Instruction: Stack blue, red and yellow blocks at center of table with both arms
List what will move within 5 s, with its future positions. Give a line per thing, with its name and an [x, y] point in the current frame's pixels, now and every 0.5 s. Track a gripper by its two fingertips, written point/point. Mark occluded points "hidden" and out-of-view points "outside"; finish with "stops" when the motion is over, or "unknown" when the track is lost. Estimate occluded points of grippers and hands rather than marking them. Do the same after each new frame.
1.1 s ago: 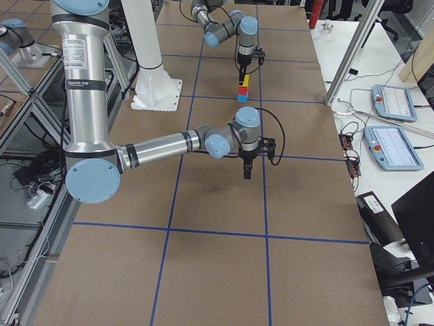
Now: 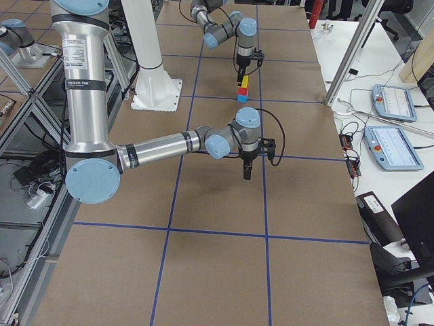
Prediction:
robot's left gripper: [241, 80]/[239, 85] [241, 80]/[239, 86] [240, 81]/[238, 86] [240, 80]/[238, 86] [240, 80]/[238, 86] [240, 80]/[238, 86] [241, 79]/[239, 84] [242, 79]/[240, 85] [242, 80]/[240, 85] [242, 78]/[240, 85] [244, 70]/[241, 79]

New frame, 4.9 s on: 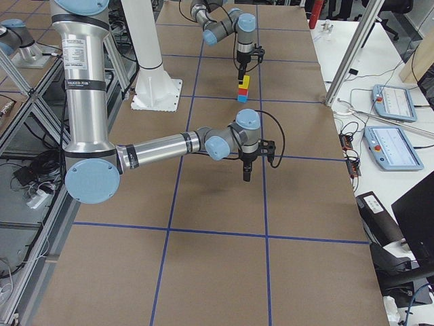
robot's left gripper: [243, 74]/[241, 83] [245, 51]/[241, 60] [255, 21]/[251, 29] outside/[257, 5] outside stops
robot's right gripper: [249, 163]/[247, 180] [250, 164]/[249, 181] [255, 173]/[253, 194] [259, 172]/[258, 194] [260, 178]/[263, 200] [261, 179]/[266, 200] [260, 180]/[265, 201] stops

